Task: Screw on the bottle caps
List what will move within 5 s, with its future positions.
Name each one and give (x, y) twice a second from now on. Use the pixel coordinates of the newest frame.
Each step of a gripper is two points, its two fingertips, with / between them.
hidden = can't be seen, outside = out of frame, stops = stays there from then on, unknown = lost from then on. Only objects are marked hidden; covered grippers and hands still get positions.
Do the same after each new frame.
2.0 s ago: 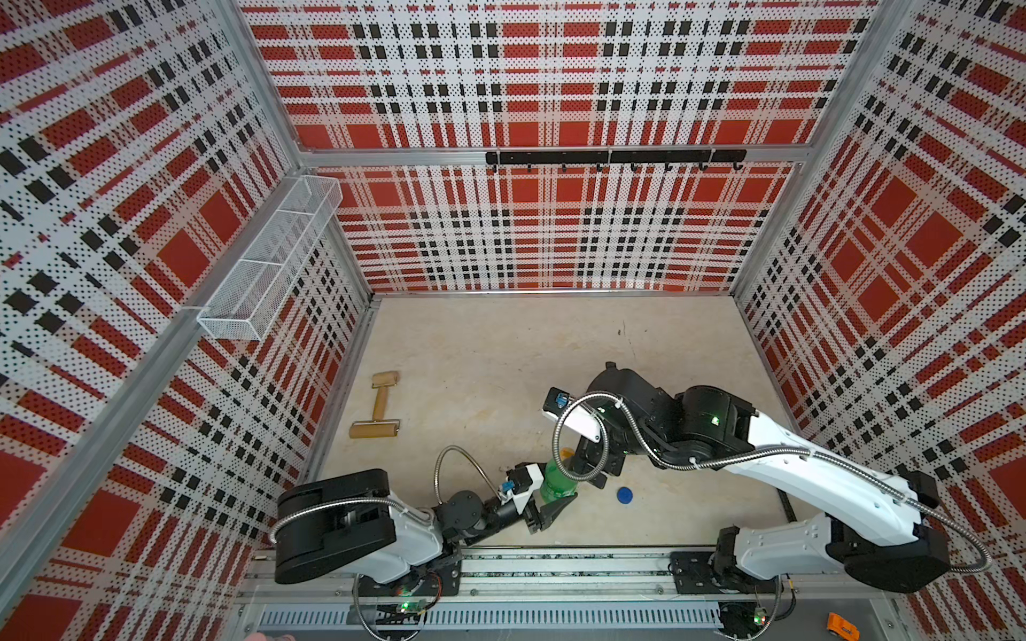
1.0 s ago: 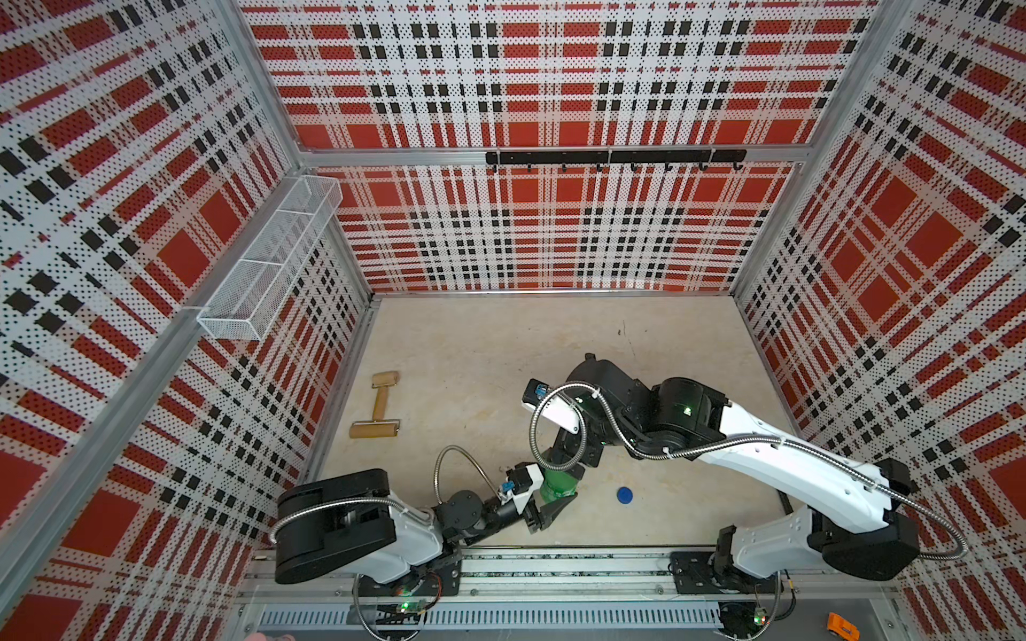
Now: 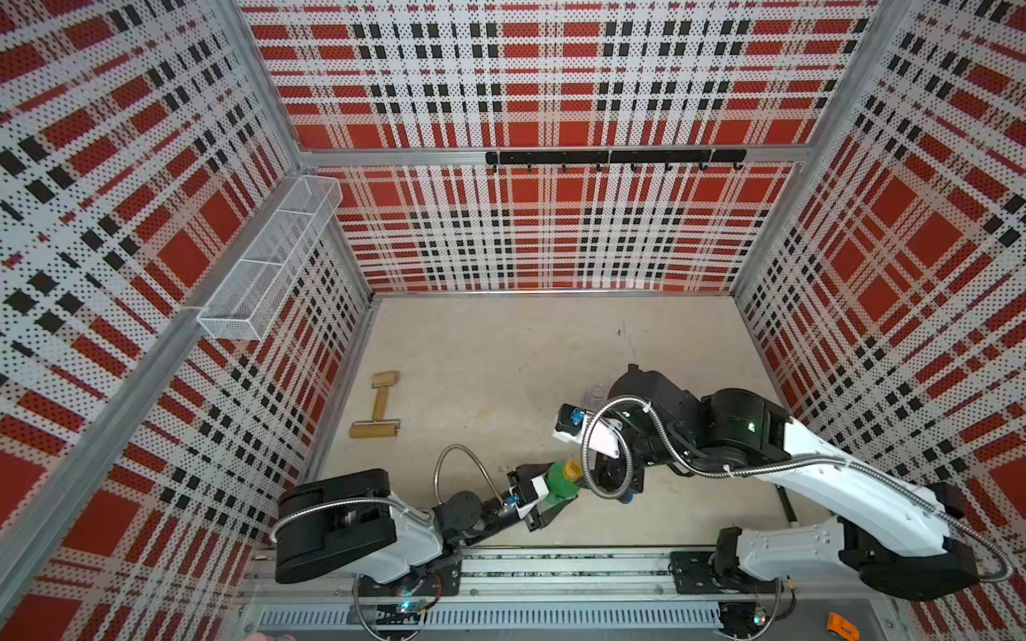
robot's right gripper: (577, 485)/(584, 441) (572, 479)/(580, 442) (564, 476)/(574, 443) (559, 470)/(585, 426) (565, 464)/(591, 434) (566, 469)/(587, 443) (567, 469)/(581, 450) (569, 474)/(581, 458) (568, 472)/(578, 460) (563, 471)/(577, 461) (554, 469)/(574, 461)

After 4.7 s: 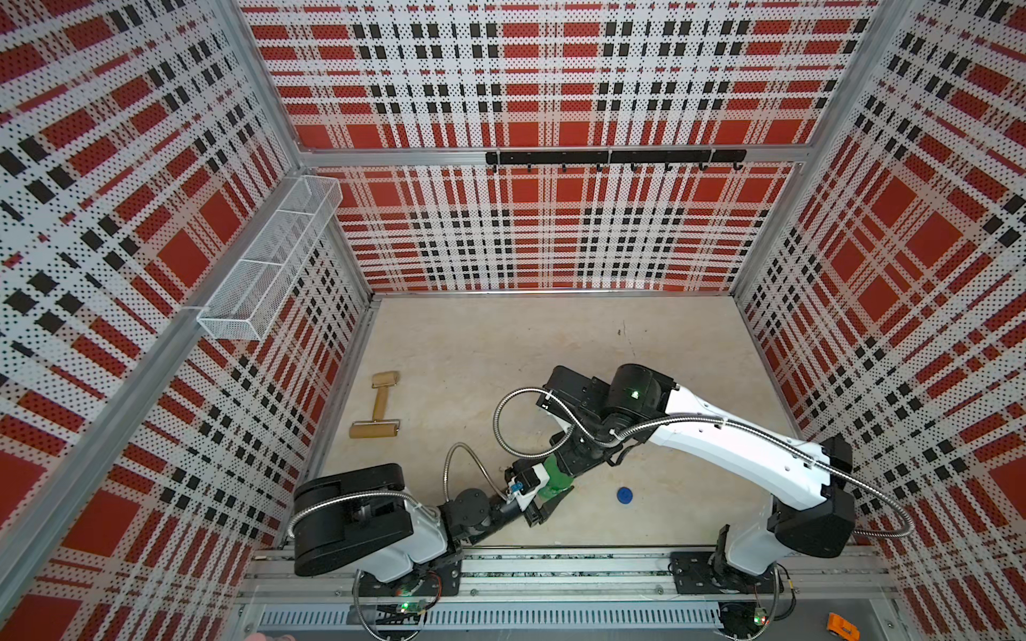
green bottle: (553, 478) (553, 478) (558, 488) (560, 495) (559, 497) (559, 497) (559, 495) (559, 495) (558, 494) stops
robot's left gripper: (554, 457)/(572, 486) (554, 455)/(573, 484) (558, 459)/(573, 491) (569, 482)/(577, 518) (570, 486)/(576, 518) (570, 485)/(577, 515) (572, 486)/(578, 514) (571, 485)/(578, 512) (569, 482)/(577, 508) (563, 475)/(573, 500) (560, 471)/(571, 495)
robot's right gripper: (560, 469)/(574, 462) (551, 468)/(578, 458) (575, 470)/(599, 439) (581, 488)/(581, 448) (575, 502)/(571, 471) (573, 500)/(569, 472) (571, 498)/(568, 471) (573, 499)/(570, 475) (571, 495)/(570, 477) (563, 487)/(569, 472) (557, 479)/(570, 471)

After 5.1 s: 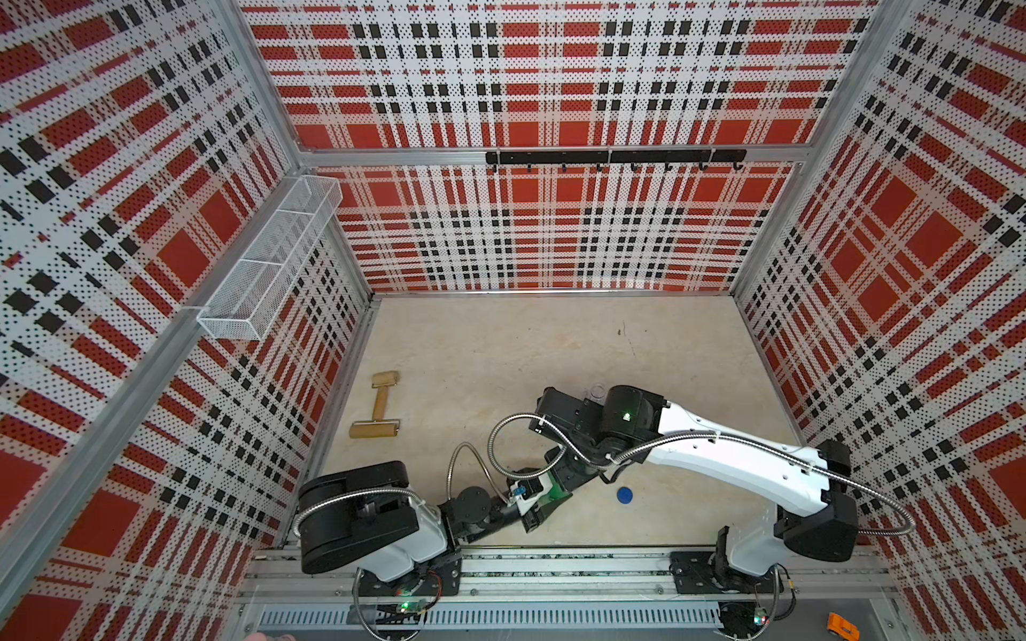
green bottle: (553, 487) (558, 489) (564, 501) (564, 506) (564, 505) (560, 499) (557, 491) (558, 490) (563, 498) stops
yellow bottle cap: hidden (566, 478) (572, 491) (572, 498) (572, 498) hidden hidden (563, 481) (567, 490) stops
robot's left gripper: (560, 470)/(571, 495) (564, 472)/(574, 498) (574, 488)/(580, 518) (576, 493)/(581, 523) (575, 492)/(581, 522) (568, 485)/(576, 512) (561, 477)/(572, 502) (564, 473)/(574, 499) (571, 485)/(579, 514) stops
robot's right gripper: (555, 480)/(570, 471) (556, 447)/(583, 428) (582, 502)/(585, 469) (577, 511)/(573, 485) (576, 506)/(574, 488) (568, 499)/(572, 483) (556, 486)/(568, 477) (555, 451)/(582, 433) (582, 480)/(593, 444) (577, 509)/(574, 477) (575, 506)/(573, 484)

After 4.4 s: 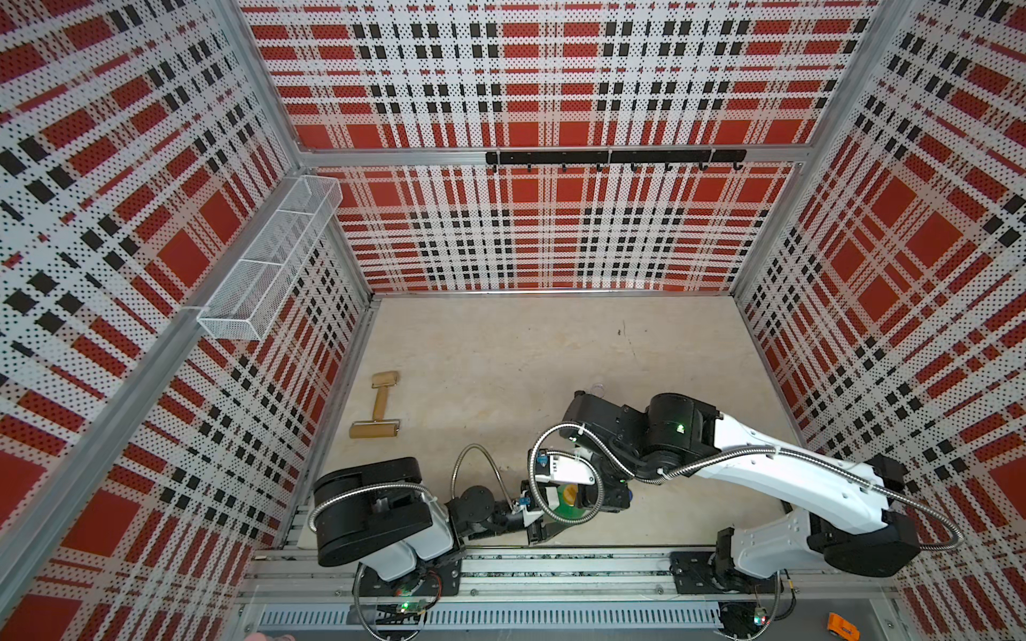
robot's left gripper: (575, 490)/(581, 519) (575, 490)/(581, 520) (575, 490)/(581, 519) (566, 483)/(575, 510) (560, 475)/(571, 499) (561, 470)/(572, 495) (566, 476)/(576, 503) (575, 489)/(581, 517) (576, 491)/(582, 519) (572, 489)/(579, 515) (565, 480)/(575, 505)
robot's right gripper: (577, 507)/(576, 474) (575, 508)/(573, 483) (574, 504)/(573, 486) (562, 495)/(568, 480) (555, 484)/(566, 473) (546, 474)/(566, 462) (571, 451)/(587, 427) (579, 505)/(580, 478) (573, 504)/(573, 483) (570, 501)/(572, 484) (559, 489)/(568, 476)

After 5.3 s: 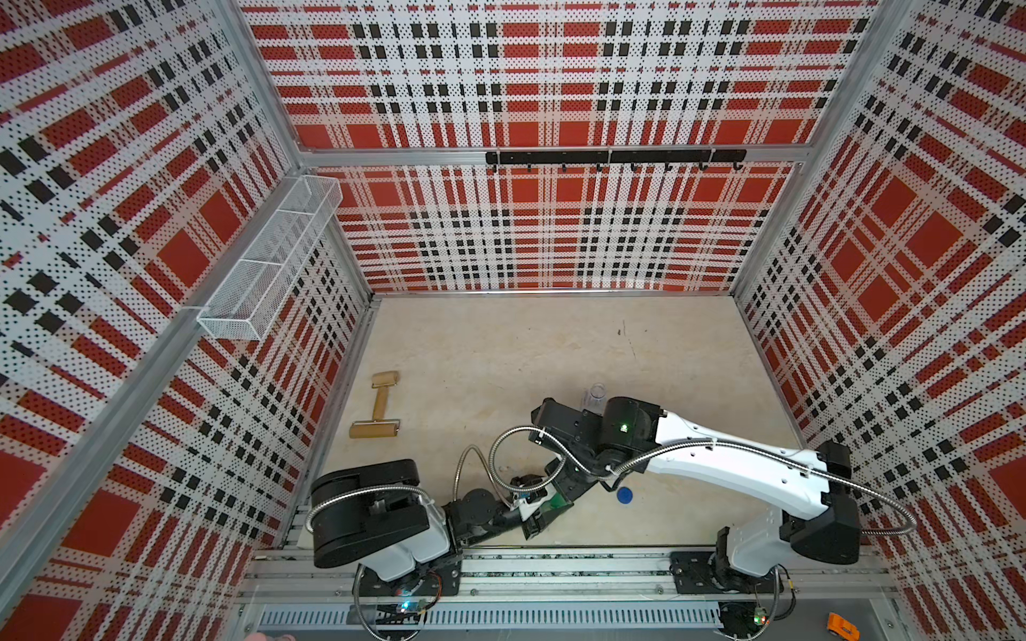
robot's left gripper: (562, 480)/(572, 504) (568, 477)/(577, 503) (570, 481)/(579, 507) (573, 486)/(580, 515) (575, 491)/(581, 519) (576, 492)/(582, 520) (574, 490)/(581, 518) (565, 481)/(575, 506) (564, 476)/(575, 501) (574, 488)/(582, 515) (577, 496)/(583, 524)
robot's right gripper: (556, 488)/(568, 478) (538, 458)/(580, 434) (588, 424)/(628, 394) (575, 515)/(581, 474) (574, 504)/(579, 472) (573, 506)/(576, 485) (572, 501)/(576, 485) (560, 489)/(572, 479) (551, 473)/(572, 465) (576, 463)/(594, 438) (587, 506)/(585, 477)

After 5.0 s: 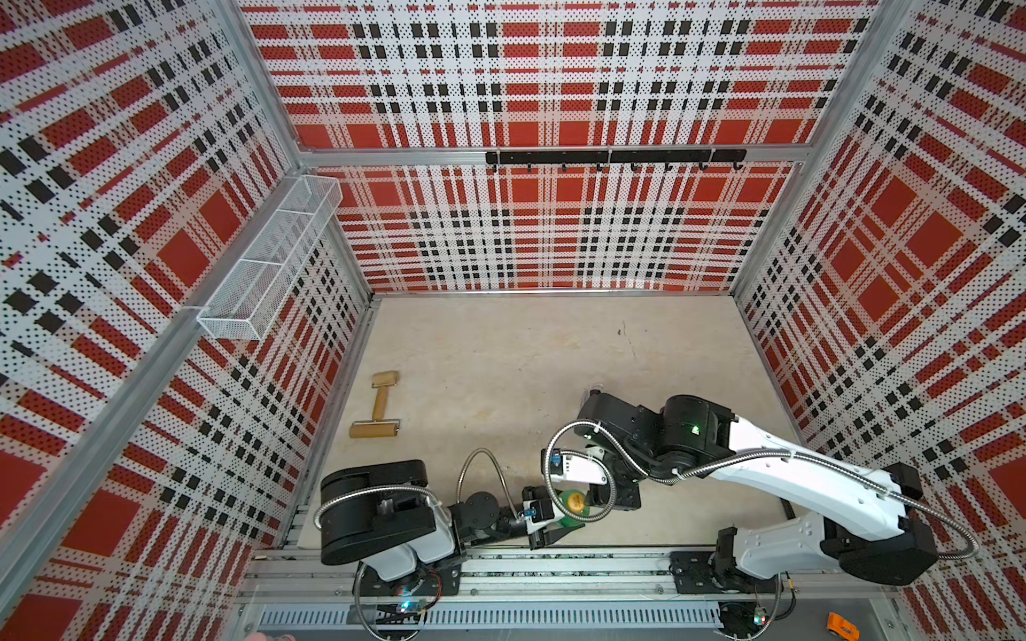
robot's right gripper: (587, 506)/(585, 477) (582, 515)/(576, 489) (577, 512)/(573, 494) (571, 504)/(573, 487) (559, 489)/(571, 480) (551, 454)/(573, 447) (577, 472)/(589, 446) (584, 509)/(581, 482) (582, 517)/(577, 492) (578, 508)/(577, 490) (565, 490)/(573, 478)

